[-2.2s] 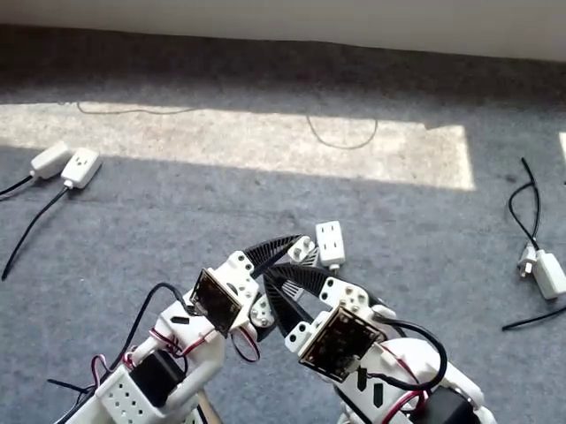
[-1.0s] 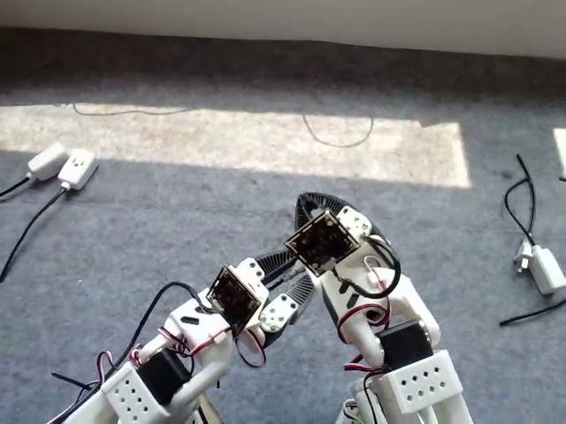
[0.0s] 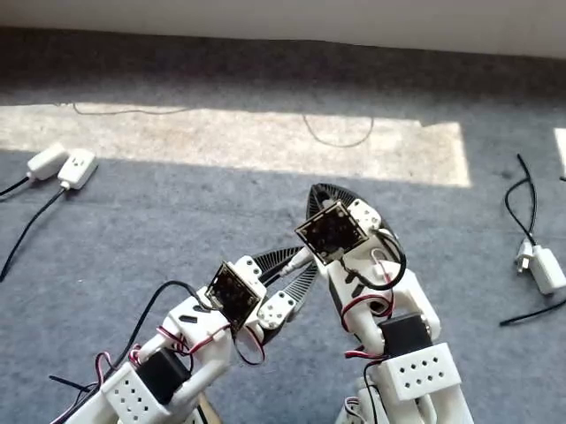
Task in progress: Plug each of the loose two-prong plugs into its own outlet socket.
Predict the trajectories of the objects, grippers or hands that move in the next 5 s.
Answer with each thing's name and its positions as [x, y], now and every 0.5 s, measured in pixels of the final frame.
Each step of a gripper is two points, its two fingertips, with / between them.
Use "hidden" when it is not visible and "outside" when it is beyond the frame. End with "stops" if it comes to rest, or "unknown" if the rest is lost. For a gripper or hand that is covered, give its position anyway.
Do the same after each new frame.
white two-prong plug with black cord: [299, 261] [301, 260] [301, 248] [296, 238] [298, 236] [298, 236] [294, 242] [285, 242] [276, 243] hidden hidden
left gripper: [307, 247]/[319, 261] [309, 247]/[321, 260] [307, 235]/[322, 248] [299, 224]/[318, 233] [297, 223]/[318, 232] [298, 223]/[318, 234] [300, 227]/[315, 239] [289, 229]/[306, 240] [279, 230]/[296, 240] [285, 231]/[301, 241] [297, 222]/[302, 235]
right gripper: [312, 186]/[317, 184] [315, 187]/[320, 185] [319, 170]/[325, 168] [323, 179]/[328, 177] [338, 199]/[343, 197] [332, 160]/[338, 157] [317, 199]/[323, 196] [362, 236]/[367, 235] [406, 273]/[411, 274] [408, 294]/[414, 295] [413, 297]/[418, 299]

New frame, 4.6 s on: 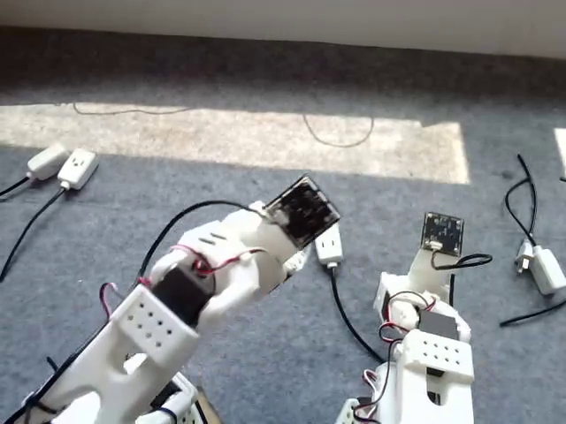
left gripper: [287, 231]/[302, 241] [300, 219]/[302, 234] [322, 214]/[323, 228] [314, 215]/[314, 229] [316, 216]/[316, 230] [322, 217]/[322, 231] [327, 218]/[327, 232] [329, 217]/[329, 231] [330, 216]/[330, 230] [326, 216]/[326, 231] [318, 217]/[317, 231]
right gripper: [407, 298]/[412, 299] [415, 297]/[420, 299] [415, 297]/[420, 299] [415, 297]/[420, 299] [415, 297]/[420, 298] [415, 296]/[420, 298] [415, 296]/[420, 298] [415, 296]/[420, 298] [415, 296]/[420, 298] [402, 294]/[407, 295] [385, 292]/[391, 292]

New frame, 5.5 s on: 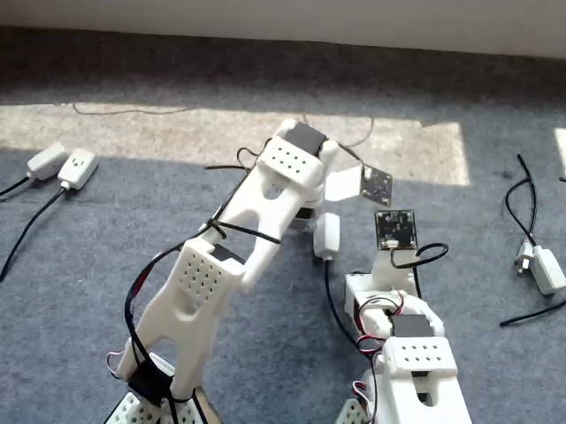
white two-prong plug with black cord: [309, 226] [279, 216] hidden hidden hidden hidden [310, 221] [330, 240] [334, 252] [327, 259] [322, 266]
left gripper: [307, 217]/[306, 231] [280, 206]/[279, 220] [292, 199]/[294, 213] [279, 163]/[287, 174] [298, 149]/[313, 161] [306, 179]/[321, 194] [306, 211]/[318, 227] [331, 229]/[341, 245] [339, 239]/[347, 257] [336, 245]/[343, 264] [333, 252]/[340, 271]
right gripper: [376, 292]/[381, 292] [376, 292]/[381, 292] [381, 281]/[386, 281] [400, 284]/[405, 285] [414, 286]/[420, 288] [419, 277]/[424, 279] [412, 253]/[417, 254] [384, 217]/[389, 217] [367, 199]/[372, 199] [358, 193]/[362, 193] [351, 192]/[356, 192]

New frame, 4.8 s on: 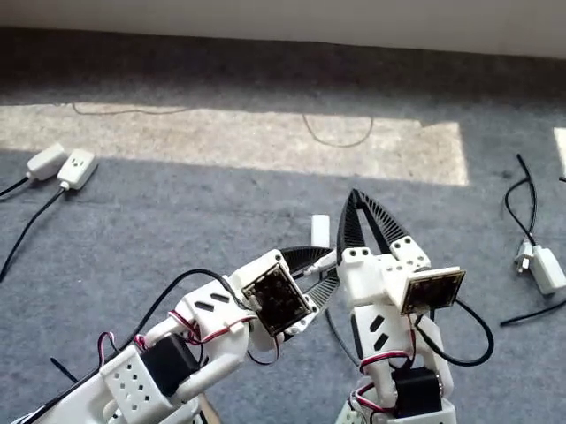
white two-prong plug with black cord: [323, 263] [322, 269] [324, 272] [324, 267] [325, 263] [325, 261] [323, 275] [327, 273] [329, 257] hidden hidden
left gripper: [333, 249]/[340, 269] [332, 256]/[340, 275] [333, 260]/[341, 277] [334, 254]/[343, 270] [335, 248]/[345, 263] [336, 245]/[346, 260] [333, 256]/[342, 273] [335, 256]/[343, 272] [333, 245]/[342, 258] [290, 214]/[304, 224] [224, 190]/[239, 196]
right gripper: [352, 189]/[356, 189] [350, 197]/[355, 196] [349, 202]/[354, 201] [347, 195]/[352, 194] [346, 188]/[351, 186] [343, 186]/[349, 184] [339, 204]/[345, 203] [345, 204]/[351, 203] [388, 174]/[394, 172] [426, 211]/[432, 211] [352, 242]/[357, 241]

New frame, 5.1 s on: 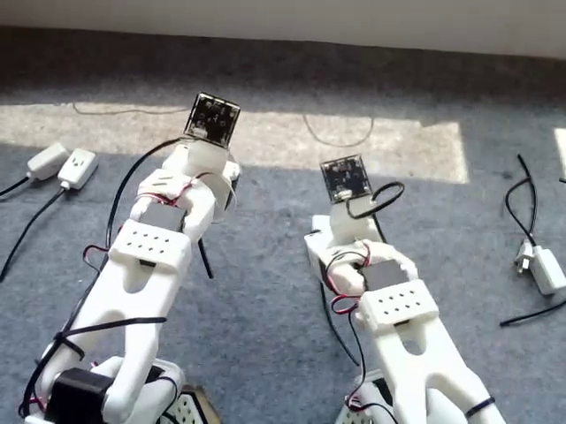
white outlet socket with black cord: [320, 238] hidden [338, 237] stops
left gripper: [210, 186]/[225, 191] [213, 191]/[228, 195] [217, 189]/[232, 193] [247, 180]/[261, 186] [306, 182]/[319, 190] [333, 201]/[343, 212] [338, 209]/[344, 221] [337, 212]/[341, 226] [333, 213]/[336, 226] stops
right gripper: [333, 245]/[338, 244] [316, 248]/[321, 246] [362, 240]/[367, 241] [391, 243]/[396, 244] [401, 253]/[406, 255] [414, 255]/[419, 258] [421, 256]/[425, 259] stops

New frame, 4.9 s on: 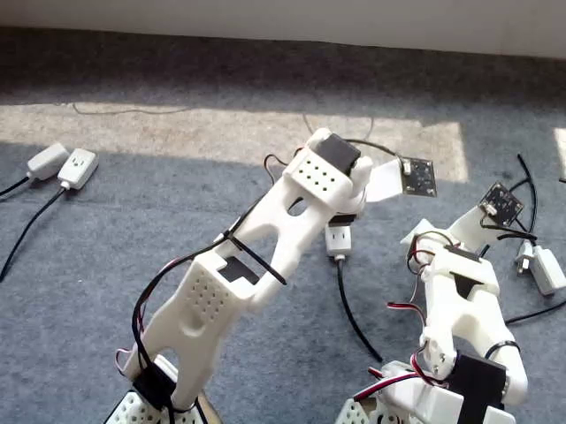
white two-prong plug with black cord: hidden hidden hidden hidden hidden hidden [295, 238] [288, 238] [279, 238] [266, 236] [266, 237]
white outlet socket with black cord: [338, 237] [336, 236] [336, 236] [335, 240] [326, 256] [323, 260] [313, 256] [308, 256] [300, 255] [282, 255] [282, 255]
left gripper: [333, 216]/[335, 229] [333, 217]/[336, 230] [335, 218]/[337, 231] [334, 222]/[336, 235] [329, 236]/[327, 250] [327, 234]/[325, 257] [325, 170]/[333, 196] [162, 149]/[180, 158] [46, 144]/[72, 140] [60, 179]/[88, 177] [60, 179]/[88, 177]
right gripper: [424, 256]/[428, 260] [424, 256]/[428, 260] [424, 256]/[428, 260] [424, 256]/[428, 260] [424, 256]/[428, 260] [424, 256]/[428, 260] [424, 256]/[428, 260] [370, 250]/[375, 252] [324, 247]/[329, 248] [296, 257]/[302, 257] [287, 266]/[292, 265]

